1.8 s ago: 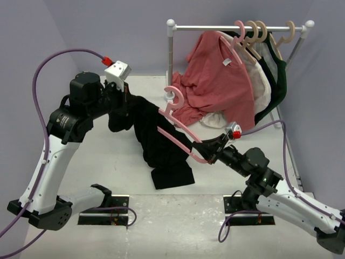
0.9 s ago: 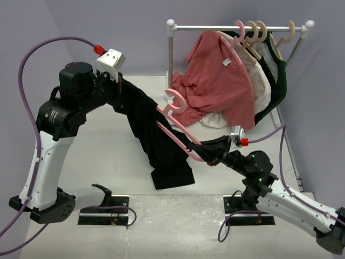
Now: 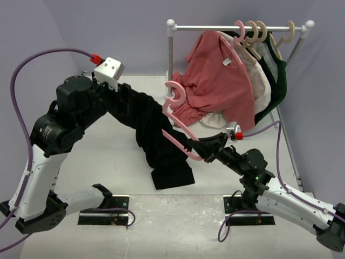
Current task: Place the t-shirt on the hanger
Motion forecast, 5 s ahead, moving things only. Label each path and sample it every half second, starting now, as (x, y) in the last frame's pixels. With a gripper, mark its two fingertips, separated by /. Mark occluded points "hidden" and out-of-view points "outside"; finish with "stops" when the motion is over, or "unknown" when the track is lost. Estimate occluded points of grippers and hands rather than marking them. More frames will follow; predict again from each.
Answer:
black t-shirt: (153, 133) (155, 138) (158, 146) (158, 149) (156, 149) (154, 152) (151, 153) (151, 154) (154, 152) (163, 149) (169, 144)
pink hanger: (165, 118) (170, 124) (173, 131) (174, 133) (174, 137) (167, 126) (161, 123) (159, 121) (159, 122) (160, 126) (165, 127)
robot's left gripper: (120, 89)/(137, 97) (144, 100)/(153, 124) (168, 109)/(168, 122) (168, 118)/(166, 130) (166, 129)/(166, 130) (155, 127)/(155, 128) (148, 127)/(149, 128) (151, 125)/(152, 126) (149, 125)/(150, 126) (150, 132)/(150, 133) (154, 131)/(154, 132)
robot's right gripper: (188, 140)/(189, 140) (194, 145)/(194, 145) (199, 151)/(200, 151) (201, 152)/(202, 151) (202, 152)/(202, 152) (205, 142)/(219, 131) (181, 145)/(190, 144) (166, 143)/(172, 142) (179, 136)/(179, 136) (213, 112)/(213, 112) (226, 107)/(226, 107)

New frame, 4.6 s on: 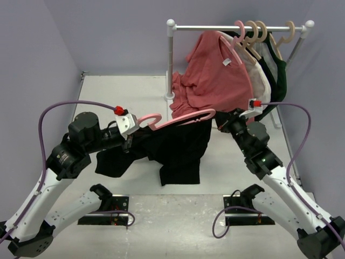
black t-shirt: (164, 148) (170, 144) (179, 147) (188, 151) (192, 153) (197, 151) (204, 148) (209, 147) (196, 138) stops
pink hanger: (161, 126) (165, 127) (177, 130) (189, 132) (191, 136) (201, 136) (216, 137) (222, 129) (221, 128) (220, 126) (215, 120)
robot's left gripper: (150, 132)/(150, 133) (155, 131)/(155, 132) (181, 107)/(181, 108) (183, 129)/(183, 130) (184, 136)/(184, 137) (187, 125)/(182, 143) (161, 109)/(163, 128) (162, 116)/(162, 118) (147, 101)/(148, 101) (140, 97)/(140, 97) (128, 93)/(143, 98)
robot's right gripper: (215, 111)/(215, 111) (226, 106)/(226, 106) (196, 102)/(196, 102) (203, 129)/(210, 121) (188, 132)/(193, 121) (191, 121)/(191, 120) (213, 119)/(213, 119) (218, 112)/(219, 112) stops

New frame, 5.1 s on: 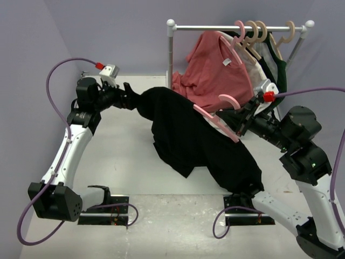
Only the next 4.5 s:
black t-shirt: (197, 137) (222, 114) (206, 113) (204, 101) (199, 101) stops
pink hanger: (213, 119) (247, 76) (215, 57) (213, 46) (203, 43) (202, 43) (202, 46) stops
robot's left gripper: (127, 92)/(142, 97) (104, 110)/(124, 109) (120, 132)/(137, 133) (124, 132)/(140, 135) (125, 131)/(141, 135) (126, 132)/(142, 136) (122, 131)/(138, 134) (95, 128)/(115, 124) (89, 127)/(110, 122) (89, 129)/(110, 124)
robot's right gripper: (218, 110)/(219, 110) (256, 70)/(257, 70) (217, 51)/(218, 51) (217, 37)/(217, 37) (206, 38)/(206, 38) (204, 36)/(205, 36) (195, 51)/(214, 49) (245, 88)/(269, 89) (244, 128)/(266, 131) (245, 131)/(267, 135)

